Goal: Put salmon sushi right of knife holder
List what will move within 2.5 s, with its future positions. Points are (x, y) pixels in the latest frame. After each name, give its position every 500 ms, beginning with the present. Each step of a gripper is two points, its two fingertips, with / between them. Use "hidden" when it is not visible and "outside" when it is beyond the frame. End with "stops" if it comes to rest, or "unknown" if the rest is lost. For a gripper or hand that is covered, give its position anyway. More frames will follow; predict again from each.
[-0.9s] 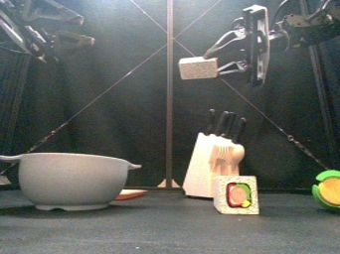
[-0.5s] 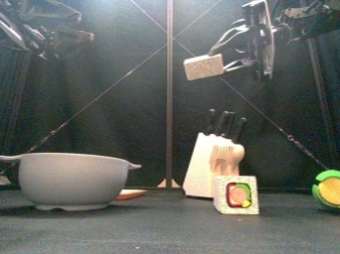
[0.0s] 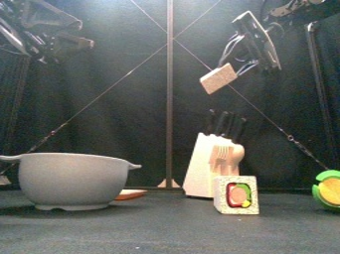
salmon sushi piece: (218, 78) (247, 107) (276, 136) (289, 161) (288, 177) (290, 189)
left gripper: (81, 25)/(93, 44) (85, 34)/(95, 51) (90, 43)/(96, 59) (91, 48)/(97, 63) (91, 50)/(96, 65) (90, 51)/(96, 66)
right gripper: (217, 69)/(231, 78) (243, 101)/(260, 106) (270, 133)/(289, 134) (281, 160)/(302, 160) (279, 176)/(302, 176) (274, 185)/(303, 185)

